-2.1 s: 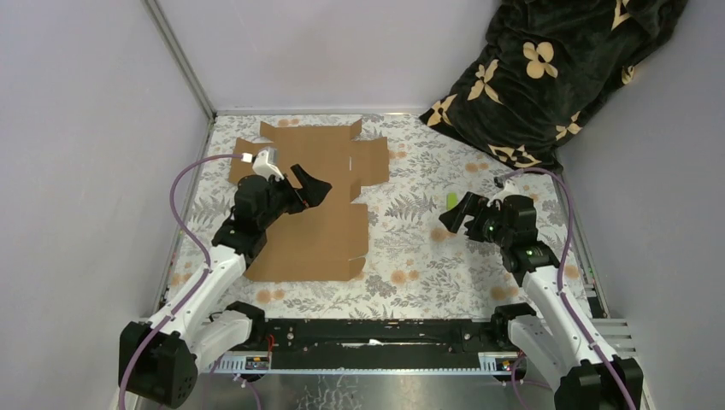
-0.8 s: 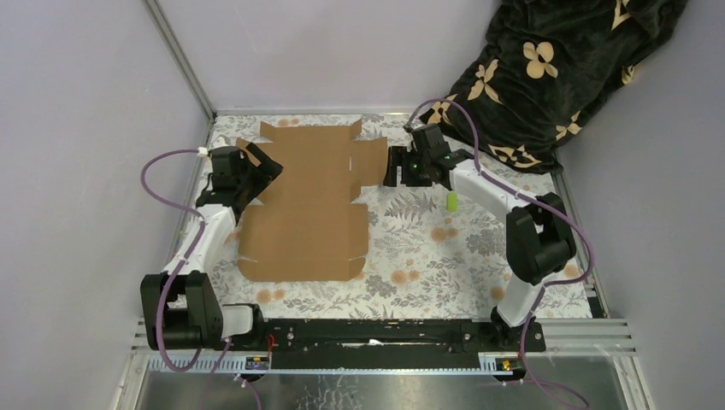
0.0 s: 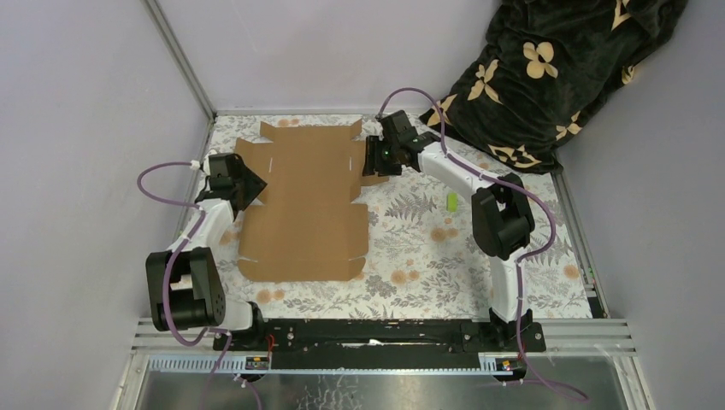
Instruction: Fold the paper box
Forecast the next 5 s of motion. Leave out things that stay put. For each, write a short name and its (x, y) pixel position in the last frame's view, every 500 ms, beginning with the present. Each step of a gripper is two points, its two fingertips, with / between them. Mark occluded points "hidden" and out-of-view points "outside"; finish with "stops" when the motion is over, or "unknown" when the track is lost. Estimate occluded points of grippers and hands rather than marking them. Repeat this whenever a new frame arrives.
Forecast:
brown cardboard box blank: (307, 202) (307, 202) (307, 202) (307, 202) (307, 202) (310, 202) (316, 203) (323, 205) (345, 218) (370, 213) (381, 209)
robot's left gripper: (252, 194)/(263, 182) (231, 180)/(247, 161) (226, 179)/(243, 160) (227, 183)/(243, 165) (227, 181)/(242, 162) (231, 187)/(247, 169) (242, 182)/(255, 167) (261, 173)/(274, 161) (285, 158)/(301, 148) (285, 131)/(302, 120) (301, 146)/(319, 137)
robot's right gripper: (364, 174)/(378, 174) (375, 164)/(395, 164) (377, 158)/(397, 160) (379, 155)/(398, 157) (379, 158)/(397, 161) (375, 155)/(392, 160) (377, 160)/(387, 163) (394, 176)/(395, 176) (429, 207)/(430, 207) (452, 214)/(452, 214) (456, 218)/(461, 221)

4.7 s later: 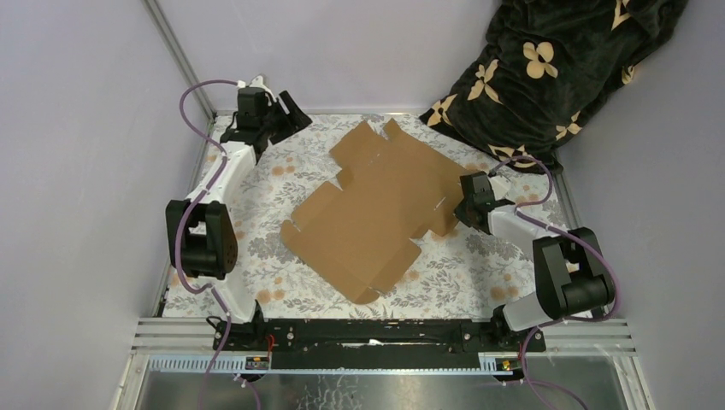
brown cardboard box blank: (382, 207) (381, 210) (381, 211) (381, 211) (381, 211) (382, 212) (385, 202) (368, 196) stops
robot's left gripper: (290, 129)/(308, 119) (309, 153)/(329, 144) (332, 184)/(353, 179) (334, 205)/(356, 202) (334, 218)/(351, 215) (336, 230)/(344, 229) (339, 214)/(347, 213) (299, 190)/(310, 188) (301, 191)/(317, 188) (306, 207)/(324, 205) (303, 209)/(321, 206)
robot's right gripper: (462, 215)/(462, 215) (445, 211)/(461, 222) (443, 158)/(466, 167) (463, 162)/(483, 174) (459, 166)/(474, 175) (461, 184)/(466, 187) (461, 201)/(464, 203) (441, 191)/(453, 197) (441, 147)/(457, 152) (439, 148)/(454, 152) (434, 159)/(449, 163)

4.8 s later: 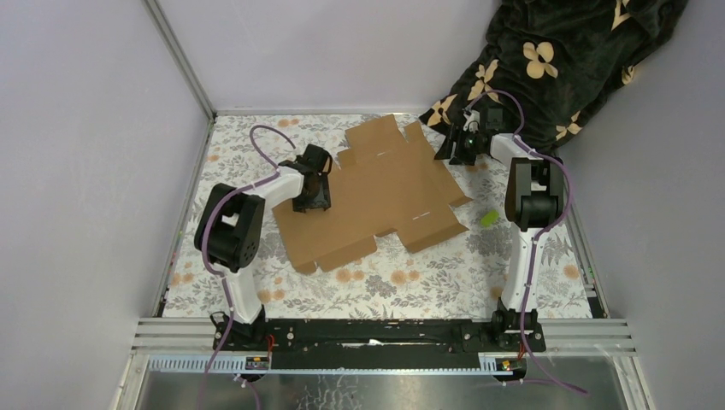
brown cardboard box blank: (367, 196) (366, 196) (364, 197) (360, 199) (358, 200) (362, 198) (374, 196) (386, 198) (398, 199) stops
robot's left gripper: (304, 210)/(322, 207) (303, 208)/(320, 206) (304, 207)/(321, 205) (303, 207)/(320, 205) (304, 207)/(320, 205) (306, 207)/(323, 205) (320, 206)/(336, 204) (341, 207)/(357, 206) (362, 203)/(377, 203) (367, 202)/(382, 201) (367, 202)/(383, 201)
robot's right gripper: (435, 158)/(450, 162) (432, 162)/(445, 166) (436, 167)/(442, 169) (430, 176)/(435, 179) (423, 183)/(426, 186) (423, 177)/(424, 178) (436, 169)/(438, 169) (442, 163)/(443, 163) (445, 160)/(446, 160) (449, 163)/(450, 162) (450, 165)/(450, 164)

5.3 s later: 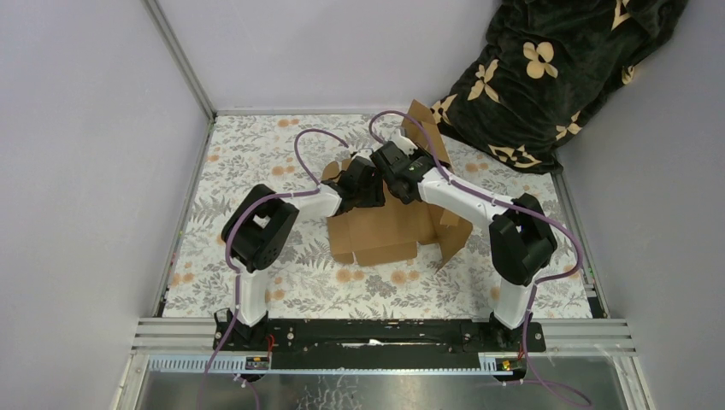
brown cardboard box blank: (403, 199) (385, 199) (384, 198) (401, 201) (407, 204) (408, 206) (407, 207) stops
robot's left gripper: (368, 201)/(383, 200) (338, 204)/(355, 200) (333, 202)/(349, 197) (342, 201)/(356, 196) (342, 183)/(355, 176) (360, 143)/(371, 134) (373, 114)/(382, 106) (379, 117)/(388, 108) (390, 124)/(399, 116) (396, 141)/(404, 135) (395, 141)/(403, 135)
robot's right gripper: (448, 165)/(448, 165) (442, 171)/(442, 171) (432, 161)/(432, 161) (443, 155)/(443, 155) (452, 165)/(452, 165) (453, 168)/(453, 168) stops

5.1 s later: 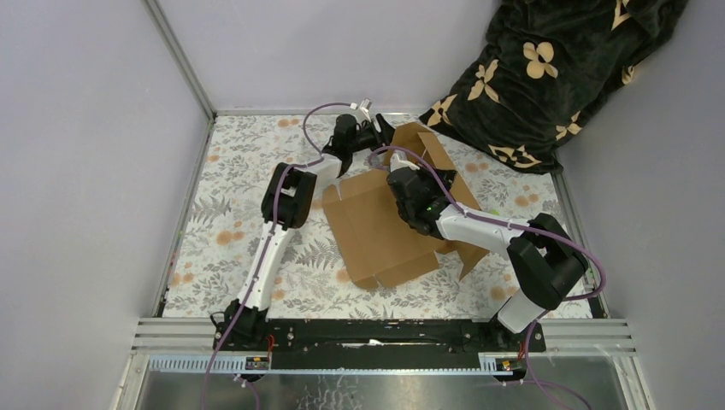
robot's left gripper: (396, 139)/(403, 134) (401, 141)/(409, 136) (404, 141)/(412, 136) (410, 139)/(417, 136) (403, 151)/(411, 148) (390, 159)/(398, 156) (381, 157)/(386, 153) (386, 154)/(389, 153) (385, 163)/(388, 162) (390, 159)/(393, 161) (391, 162)/(396, 165)

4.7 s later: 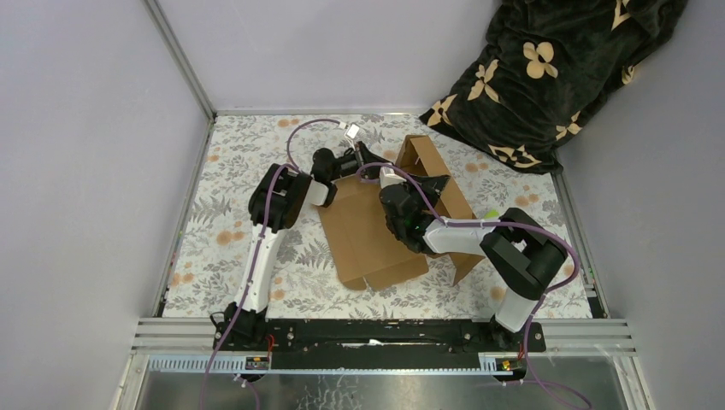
robot's left gripper: (390, 159)/(394, 162) (392, 163)/(397, 166) (394, 167)/(400, 169) (396, 165)/(402, 168) (400, 163)/(406, 166) (403, 163)/(411, 165) (407, 162)/(408, 163) (410, 163)/(416, 165) (409, 161)/(419, 164) (409, 160)/(416, 162) (405, 156)/(413, 158)

